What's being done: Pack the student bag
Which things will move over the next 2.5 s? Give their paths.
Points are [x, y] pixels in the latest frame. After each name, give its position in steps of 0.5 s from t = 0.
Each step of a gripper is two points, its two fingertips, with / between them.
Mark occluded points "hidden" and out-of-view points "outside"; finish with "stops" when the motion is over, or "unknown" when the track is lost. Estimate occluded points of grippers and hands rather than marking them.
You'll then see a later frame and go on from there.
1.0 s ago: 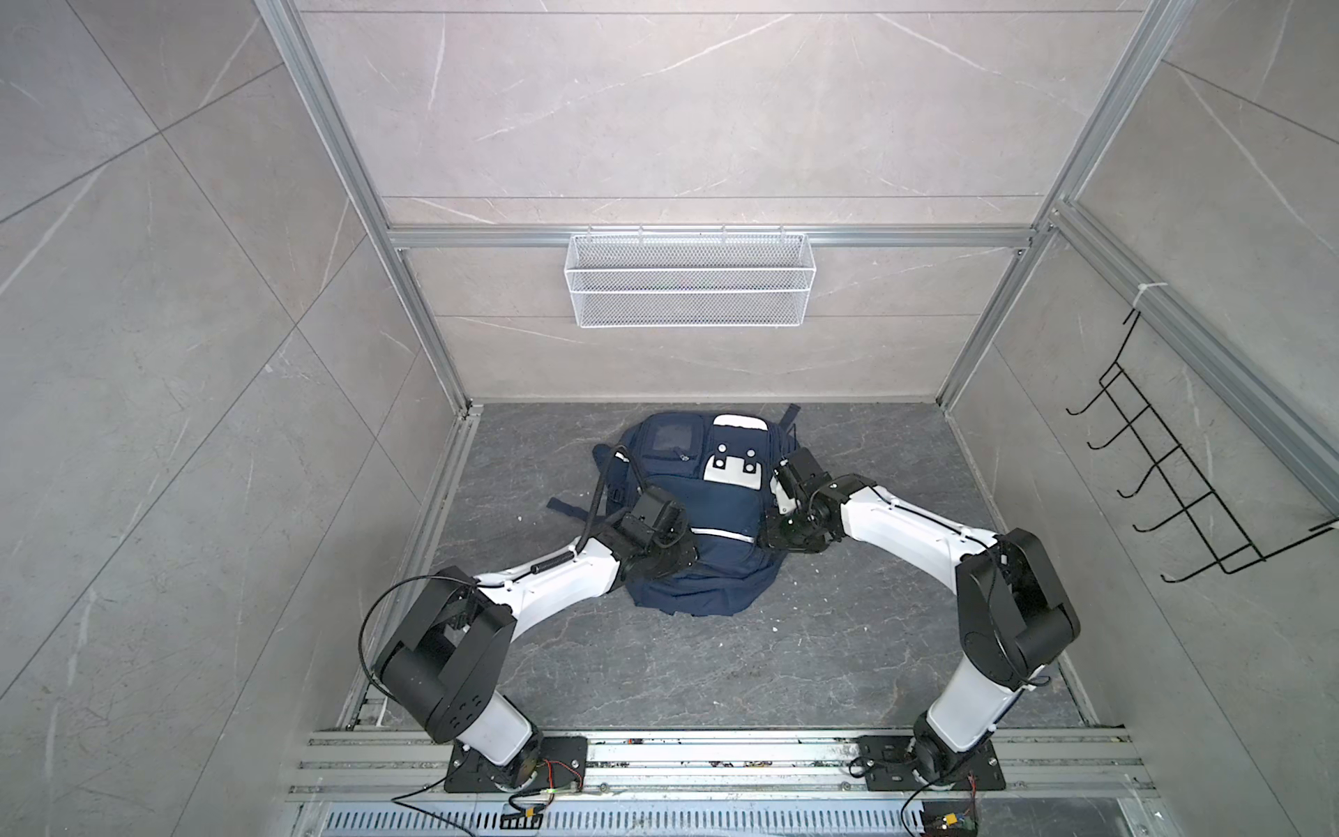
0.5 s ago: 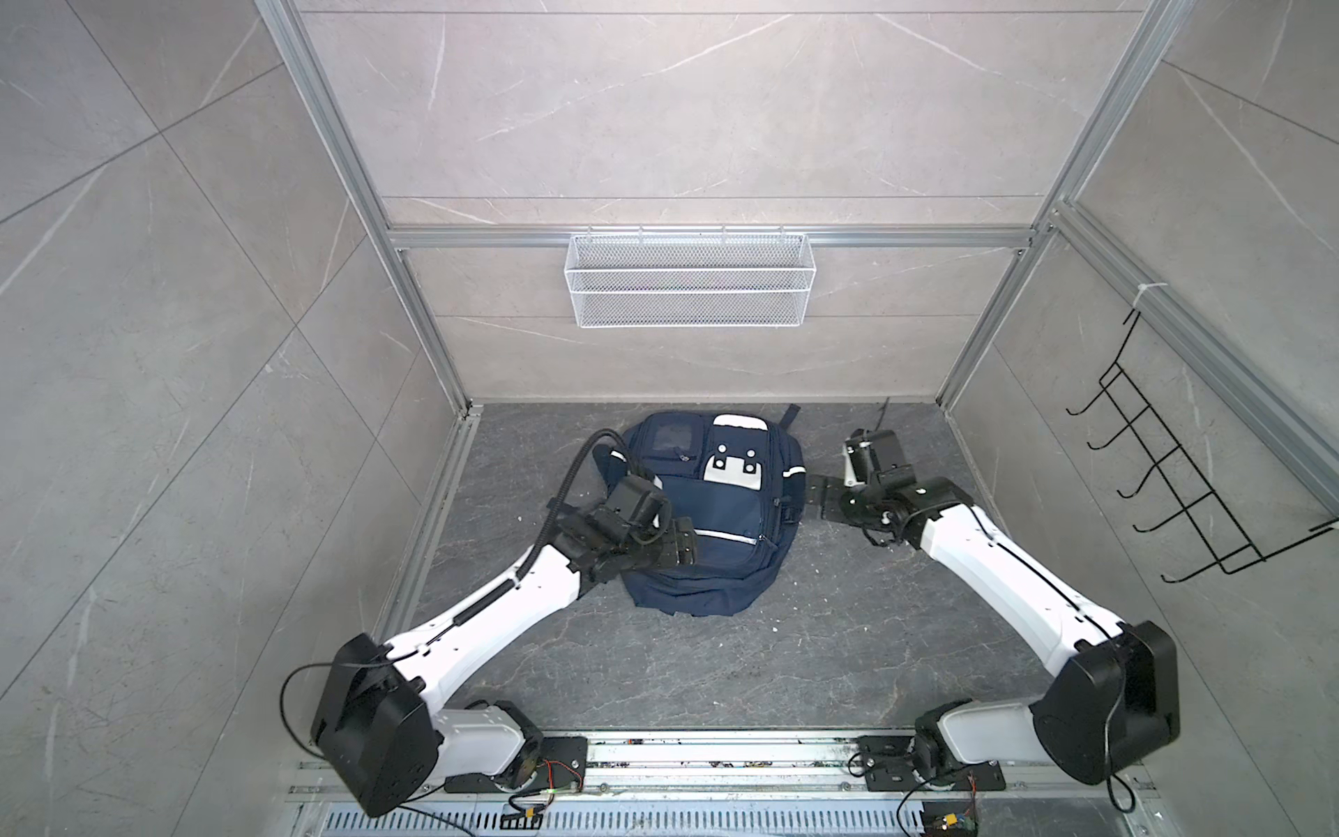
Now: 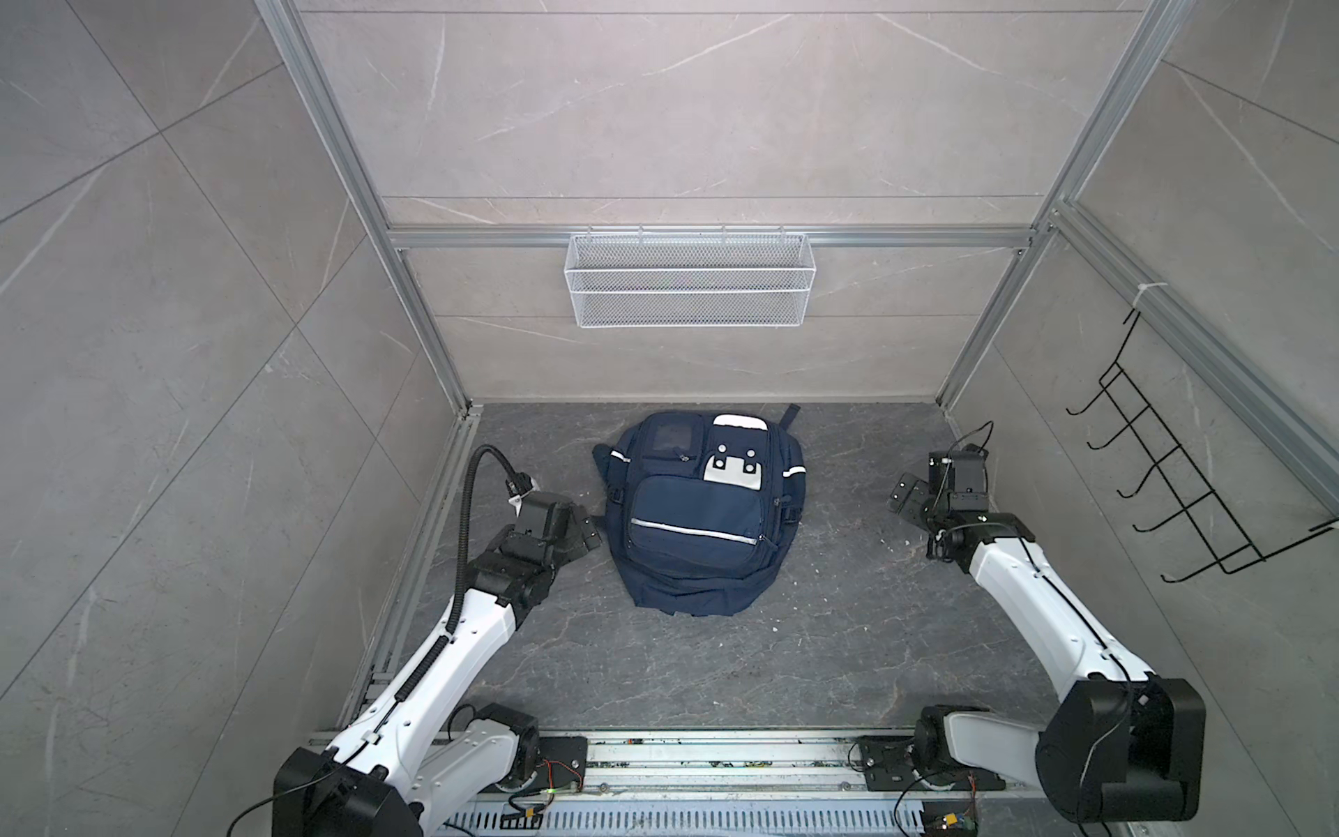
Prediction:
robot's left gripper: [533, 543]/[583, 520] [488, 556]/[542, 540] [480, 552]/[531, 538] [503, 539]/[551, 530] stops
robot's right gripper: [904, 492]/[957, 519] [887, 508]/[944, 524] [885, 512]/[942, 523] [883, 515]/[940, 526] [868, 518]/[923, 524] [850, 506]/[900, 508]

